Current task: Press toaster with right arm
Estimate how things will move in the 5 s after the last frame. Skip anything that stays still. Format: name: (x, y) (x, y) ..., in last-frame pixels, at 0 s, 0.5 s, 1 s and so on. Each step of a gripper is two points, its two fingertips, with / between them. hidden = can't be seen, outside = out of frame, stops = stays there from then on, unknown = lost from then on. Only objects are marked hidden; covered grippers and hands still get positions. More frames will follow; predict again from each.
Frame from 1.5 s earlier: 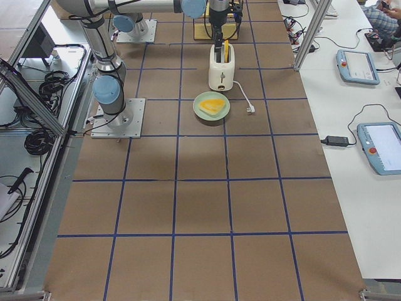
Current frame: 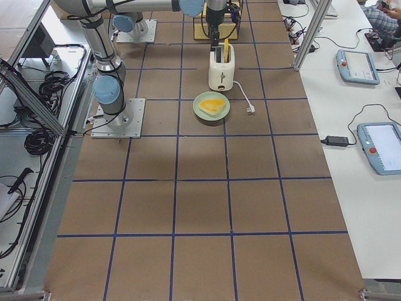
black robot gripper: (214, 48)/(215, 48) (217, 51)/(218, 51) (220, 55)/(221, 55) (221, 59)/(222, 59) (222, 63)/(223, 63) (222, 68)/(224, 68) (222, 73)/(224, 73) (222, 77)/(224, 77) (222, 79)/(224, 79) (222, 81)/(224, 81) (222, 83)/(224, 83)

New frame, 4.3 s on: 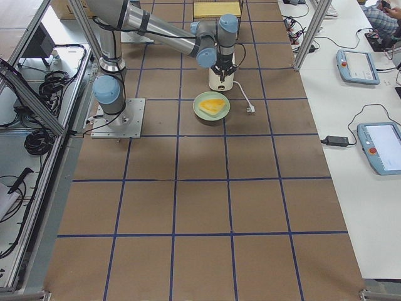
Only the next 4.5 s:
black robot gripper: (222, 81)/(224, 81) (222, 82)/(224, 82) (222, 84)/(224, 84) (222, 85)/(223, 85) (223, 80)/(225, 80) (228, 67)/(231, 67) (226, 58)/(229, 58) (225, 48)/(227, 48) stops

